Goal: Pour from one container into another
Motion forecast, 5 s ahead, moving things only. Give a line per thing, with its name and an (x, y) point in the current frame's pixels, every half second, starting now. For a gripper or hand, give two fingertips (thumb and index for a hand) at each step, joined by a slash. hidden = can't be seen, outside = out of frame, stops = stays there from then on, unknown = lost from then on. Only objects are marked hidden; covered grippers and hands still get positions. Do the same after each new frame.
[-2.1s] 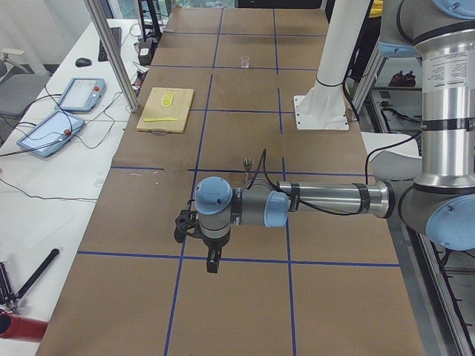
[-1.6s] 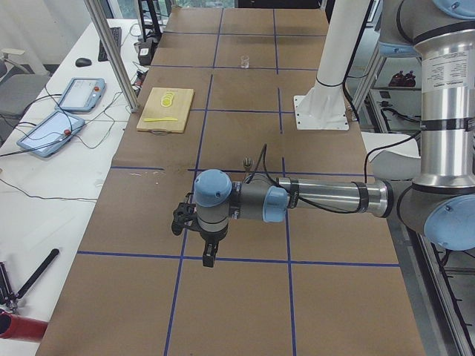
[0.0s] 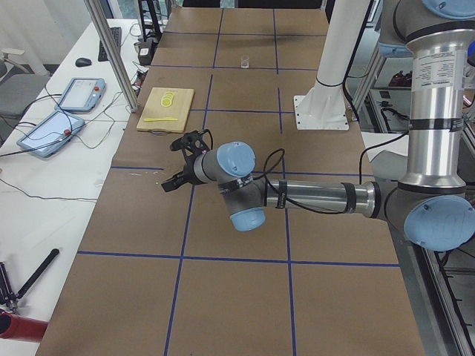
person's hand: outside outside outside outside outside outside (85, 57)/(91, 61) (85, 57)/(91, 61) (83, 53)/(89, 56) (87, 44)/(93, 47) (99, 33)/(107, 35)
robot's left gripper: (166, 183)/(188, 170) (187, 159)/(206, 145) (209, 157)/(223, 142) (227, 161)/(237, 145) (240, 167)/(248, 152) (245, 172)/(252, 157) (246, 176)/(253, 161) (246, 175)/(251, 165) stops

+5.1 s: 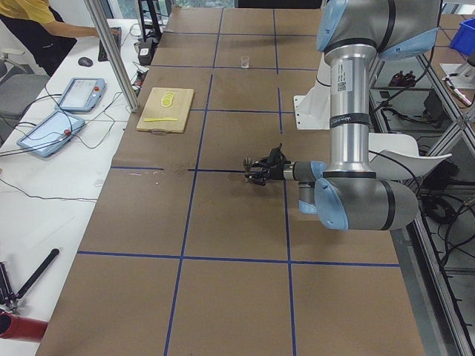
steel jigger: (247, 170) (247, 170) (247, 166) (245, 153) (243, 141) (241, 127) (237, 105) (233, 87) (229, 84) stops
person's hand: (101, 30)/(109, 33) (91, 46)/(99, 49) (85, 57)/(91, 61) (85, 57)/(91, 61) (85, 57)/(91, 61) (86, 55)/(93, 58) (96, 42)/(103, 45) (103, 32)/(110, 34) (101, 32)/(108, 35) (92, 41)/(99, 43) (84, 49)/(91, 52)
robot's left gripper: (245, 176)/(250, 166) (242, 176)/(247, 166) (243, 171)/(245, 167) (243, 168)/(244, 165) (239, 156)/(241, 153) (240, 129)/(244, 127) (241, 103)/(245, 102) (231, 90)/(235, 90) stops
robot's right gripper: outside outside outside outside outside outside (231, 3)/outside (229, 10)/(226, 4) (231, 27)/(230, 20) (233, 41)/(232, 34) (238, 50)/(238, 41)

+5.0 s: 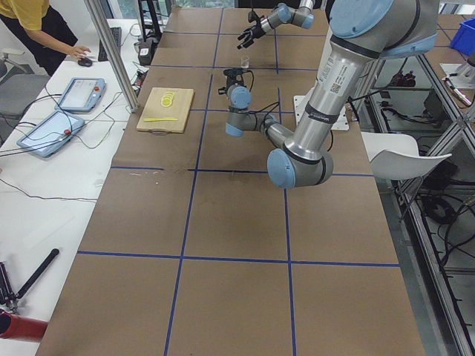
small clear glass: (245, 62) (245, 62) (245, 62) (245, 62) (245, 62) (245, 62) (245, 61) (242, 57) (240, 53) (236, 53) (233, 56)
person's hand: (84, 48)/(91, 51) (84, 53)/(91, 57) (85, 53)/(92, 57) (88, 43)/(95, 47) (97, 43)/(103, 49) (92, 49)/(99, 54) (84, 56)/(91, 61) (80, 53)/(84, 58) (76, 50)/(77, 56) outside outside
robot's right gripper: (237, 49)/(238, 41) (242, 55)/(242, 46) (244, 58)/(244, 49) (244, 62)/(245, 53) (244, 67)/(244, 58) (243, 66)/(243, 60) (242, 65)/(242, 60) (241, 63)/(241, 58) (237, 58)/(236, 52) (233, 56)/(232, 50) (229, 61)/(227, 54)

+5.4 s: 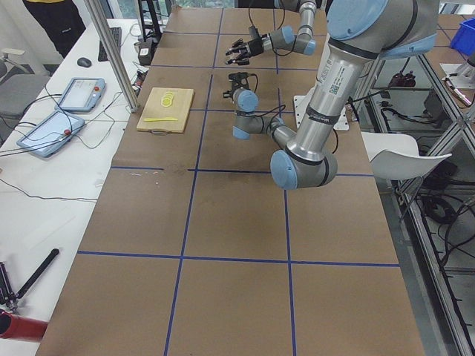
small clear glass: (230, 58) (233, 60) stops
robot's right gripper: (227, 63)/(225, 55) (231, 64)/(228, 56) (234, 68)/(232, 59) (237, 70)/(234, 61) (237, 71)/(233, 61) (236, 71)/(233, 62) (235, 69)/(232, 59) stops

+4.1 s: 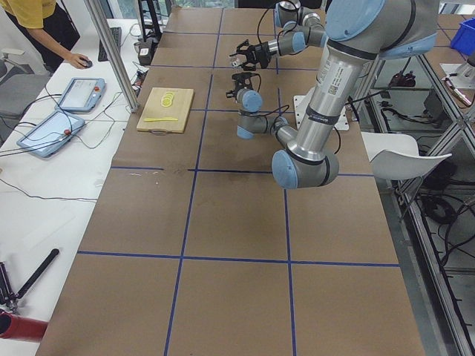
steel jigger: (236, 87) (236, 87) (236, 87) (236, 87) (236, 87) (236, 87) (234, 90) (232, 93) (229, 110) (226, 134) (227, 151)
small clear glass: (235, 61) (235, 61) (235, 61) (235, 61) (231, 59) (227, 57) (228, 54) (228, 52) (229, 49) stops
robot's left gripper: (234, 92)/(238, 91) (234, 92)/(238, 91) (234, 92)/(238, 91) (234, 92)/(238, 91) (235, 92)/(238, 91) (235, 92)/(238, 91) (234, 92)/(238, 91) (232, 93)/(236, 92) (232, 113)/(236, 111) (229, 139)/(233, 137) (221, 153)/(224, 150)
robot's right gripper: (233, 66)/(230, 57) (233, 66)/(230, 57) (233, 66)/(230, 57) (233, 65)/(229, 56) (231, 64)/(228, 54) (226, 63)/(223, 54) (225, 60)/(222, 53) (226, 57)/(223, 51) (228, 51)/(225, 45) stops

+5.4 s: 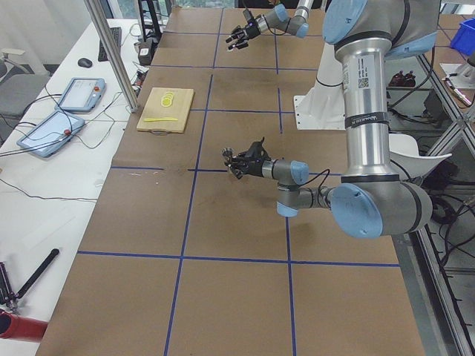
steel jigger: (229, 160) (231, 163) (233, 166) (234, 167) (236, 168) (237, 168) stops
robot's left gripper: (225, 163)/(227, 160) (229, 170)/(231, 167) (229, 170)/(231, 167) (229, 171)/(230, 167) (232, 171)/(233, 167) (233, 171)/(235, 167) (234, 171)/(236, 167) (235, 170)/(237, 166) (234, 172)/(238, 163) (233, 175)/(239, 159) (231, 167)/(236, 150)

